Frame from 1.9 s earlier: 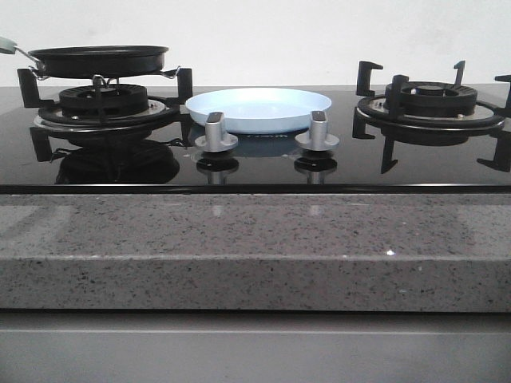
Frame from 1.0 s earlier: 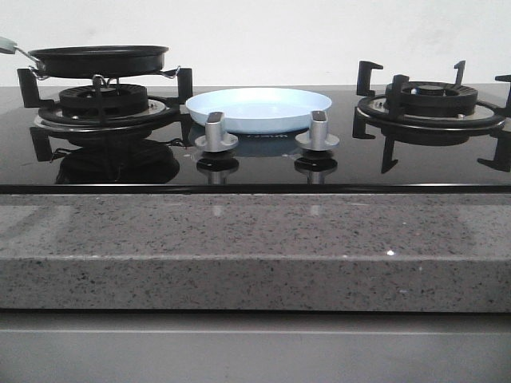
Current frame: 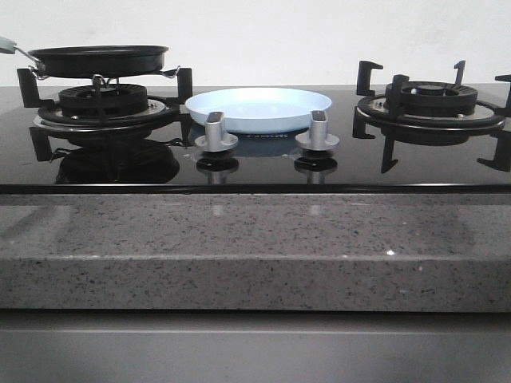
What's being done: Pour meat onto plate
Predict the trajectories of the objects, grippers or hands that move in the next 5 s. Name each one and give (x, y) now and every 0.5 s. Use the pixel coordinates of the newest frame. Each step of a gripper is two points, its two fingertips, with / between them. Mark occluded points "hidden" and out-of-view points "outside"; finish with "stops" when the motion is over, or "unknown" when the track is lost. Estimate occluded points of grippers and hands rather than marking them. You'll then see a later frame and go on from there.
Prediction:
light blue plate: (259, 109) (259, 109) (259, 109) (259, 109) (259, 109) (259, 109) (259, 110) (260, 112) (267, 95) (272, 90) (272, 98)
robot's right gripper: outside outside outside (447, 19)/(496, 29) (368, 39)/(393, 43) (333, 71)/(354, 72) (319, 99)/(338, 99) (325, 101)/(328, 101) (332, 62)/(334, 62) (346, 33)/(348, 33) (361, 77)/(363, 78)

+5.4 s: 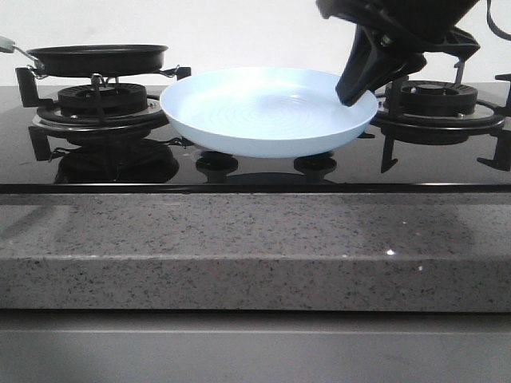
black frying pan: (96, 61) (96, 61) (96, 61) (96, 61) (96, 61) (96, 61) (97, 59) (93, 46) (89, 34) hidden (216, 10)
brown meat pieces: hidden hidden hidden hidden hidden hidden hidden hidden (85, 34) hidden (213, 30)
robot's left gripper: outside outside outside outside outside outside/(1, 9) outside outside outside outside outside

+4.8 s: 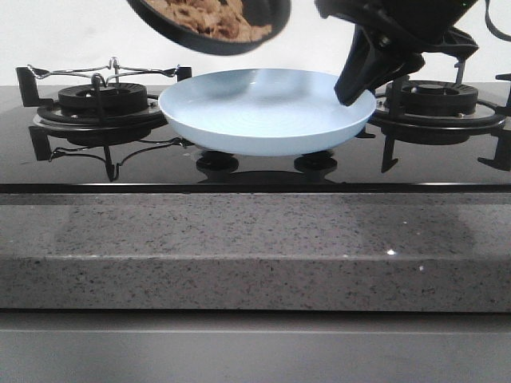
black frying pan: (206, 4) (227, 14) (226, 3) (224, 1) (169, 0) (108, 5) (94, 34) (99, 55) (101, 61) stops
brown meat pieces: (208, 17) (222, 53) (237, 92) (243, 109) stops

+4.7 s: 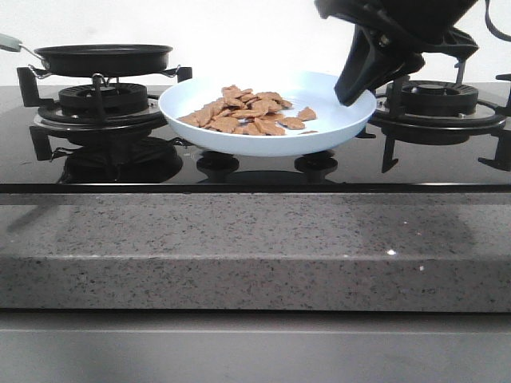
light blue plate: (267, 112) (267, 112) (269, 87) (270, 63) (271, 39) (270, 80) (268, 113) stops
brown meat pieces: (244, 113) (244, 112) (248, 88) (251, 63) (255, 40) (256, 79) (258, 111) stops
robot's right gripper: (354, 90)/(356, 90) (354, 90)/(356, 90) (354, 90)/(356, 90) (352, 87)/(355, 88) (350, 21)/(352, 22) (336, 84)/(338, 85) (321, 91)/(346, 99) outside/(423, 1) outside outside outside

